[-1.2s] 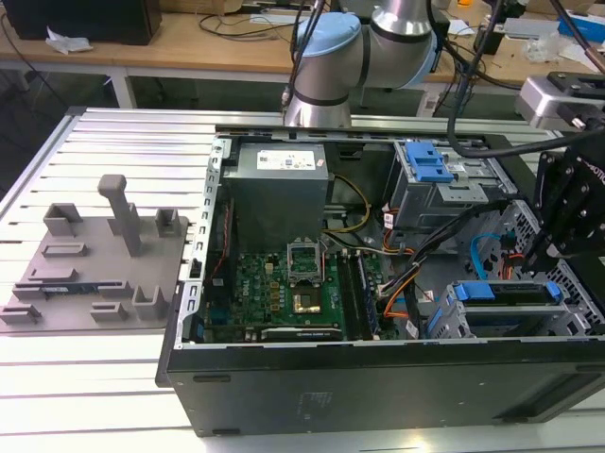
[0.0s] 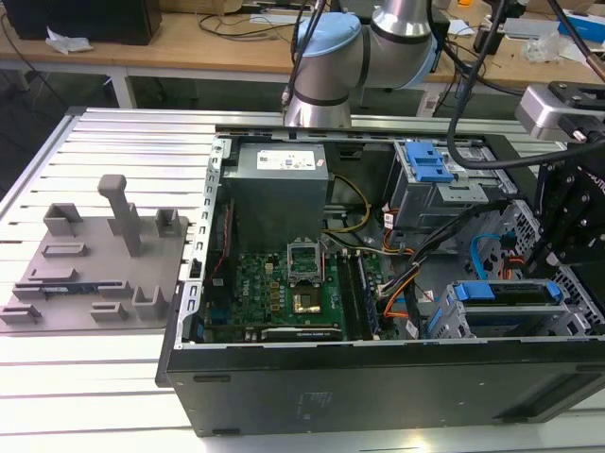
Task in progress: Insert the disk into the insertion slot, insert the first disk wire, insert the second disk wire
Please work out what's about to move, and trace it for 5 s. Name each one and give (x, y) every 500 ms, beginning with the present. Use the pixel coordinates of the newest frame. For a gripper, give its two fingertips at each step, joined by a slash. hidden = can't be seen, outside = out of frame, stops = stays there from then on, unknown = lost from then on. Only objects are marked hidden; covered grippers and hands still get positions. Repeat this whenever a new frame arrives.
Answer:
gripper: (538, 269)/(540, 274) (538, 270)/(541, 275) (537, 270)/(540, 275) (538, 271)/(540, 276) (536, 273)/(539, 278) (536, 274)/(539, 279) (536, 275)/(539, 280) (535, 276)/(538, 281) (534, 278)/(537, 283) stops

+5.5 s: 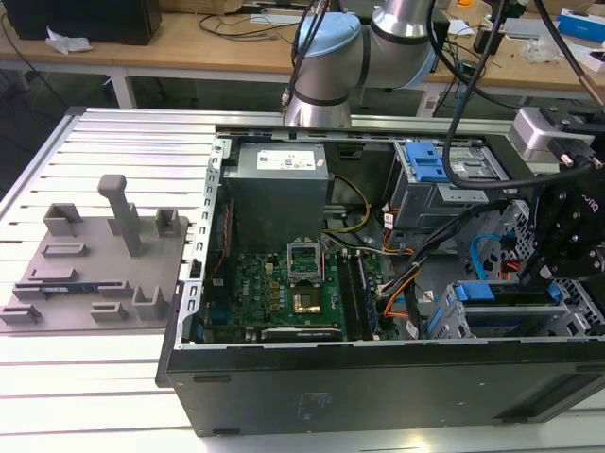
gripper: (532, 281)/(534, 287) (535, 274)/(537, 279) (535, 270)/(537, 275) (533, 269)/(536, 274) (532, 268)/(535, 273) (532, 267)/(534, 273) (532, 268)/(535, 273) (533, 271)/(536, 276) stops

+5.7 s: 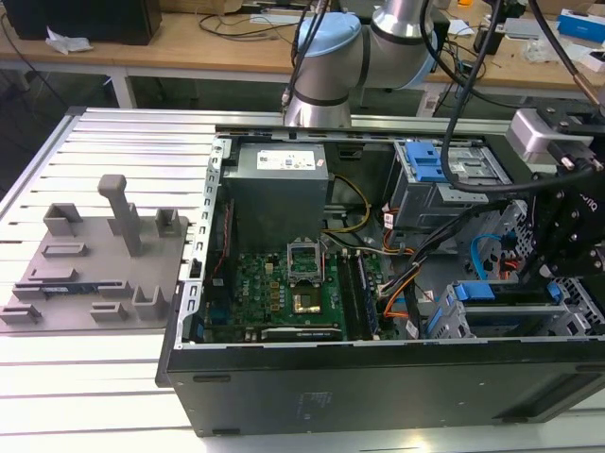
gripper: (531, 279)/(534, 284) (529, 283)/(532, 288) (528, 280)/(533, 290) (532, 267)/(541, 283) (536, 262)/(545, 278) (537, 261)/(546, 277) (537, 261)/(546, 277) (537, 261)/(546, 277) (535, 250)/(544, 265) (532, 234)/(541, 247) (523, 234)/(532, 247)

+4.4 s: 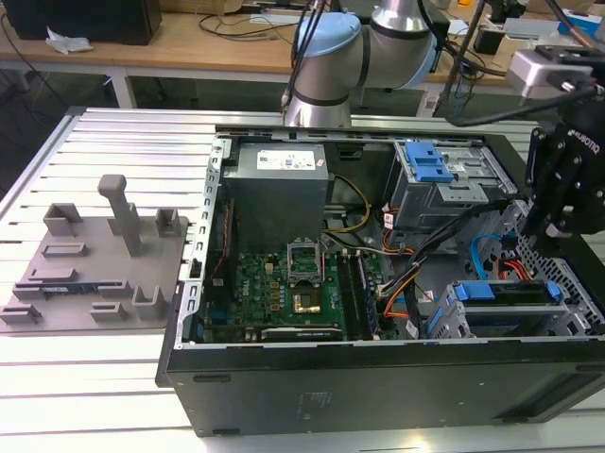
gripper: (532, 236)/(541, 250) (525, 233)/(534, 247) (517, 236)/(527, 249) (514, 231)/(524, 242) (516, 236)/(526, 247) (511, 238)/(521, 249) (511, 238)/(521, 249) (509, 239)/(519, 249) (508, 239)/(518, 249) stops

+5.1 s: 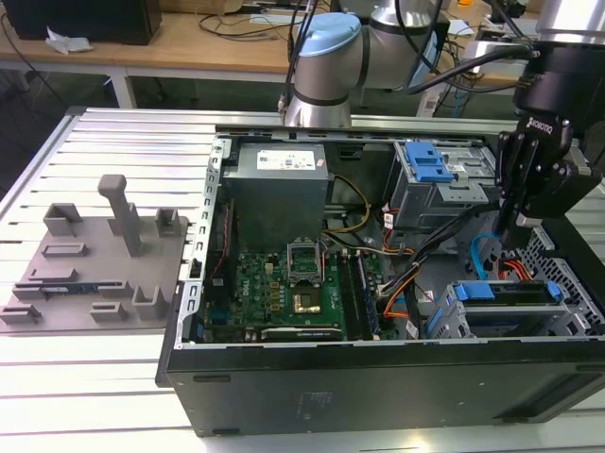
gripper: (505, 237)/(514, 247) (505, 237)/(514, 247) (505, 237)/(515, 247) (505, 238)/(514, 248) (508, 241)/(511, 244) (508, 243)/(510, 246) (509, 247)/(511, 250) (513, 254)/(516, 258) (518, 261)/(521, 265) (518, 263)/(521, 267) (517, 269)/(520, 274)

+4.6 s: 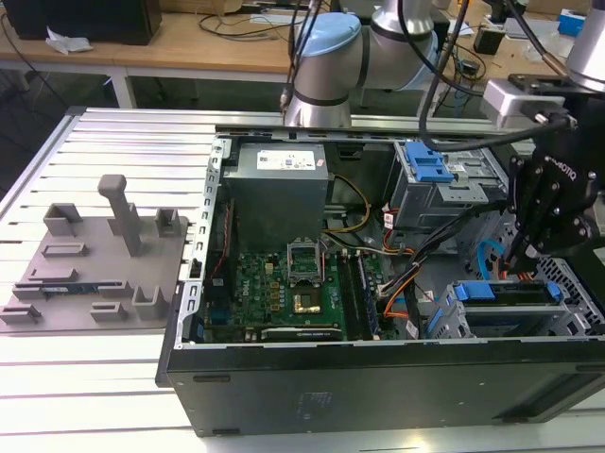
gripper: (518, 264)/(521, 268) (517, 269)/(519, 274) (518, 273)/(521, 278) (516, 272)/(519, 277) (516, 272)/(518, 277) (517, 273)/(520, 278) (518, 275)/(520, 280) (518, 276)/(521, 281) stops

